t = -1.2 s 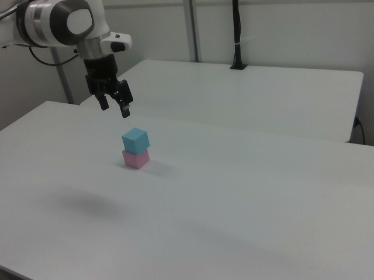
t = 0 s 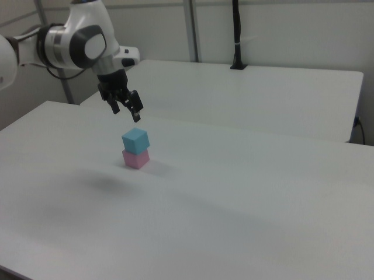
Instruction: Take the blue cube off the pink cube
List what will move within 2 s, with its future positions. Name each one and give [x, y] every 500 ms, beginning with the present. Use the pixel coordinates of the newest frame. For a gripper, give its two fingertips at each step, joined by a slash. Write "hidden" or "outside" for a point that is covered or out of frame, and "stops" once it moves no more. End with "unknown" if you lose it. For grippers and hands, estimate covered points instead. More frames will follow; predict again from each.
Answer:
blue cube: [136, 141] [137, 139] [138, 138] [155, 144] [168, 149]
gripper: [137, 121]/[118, 113] [142, 138]/[124, 131] [142, 144]/[129, 140] [158, 139]/[147, 135] [184, 163]/[171, 160]

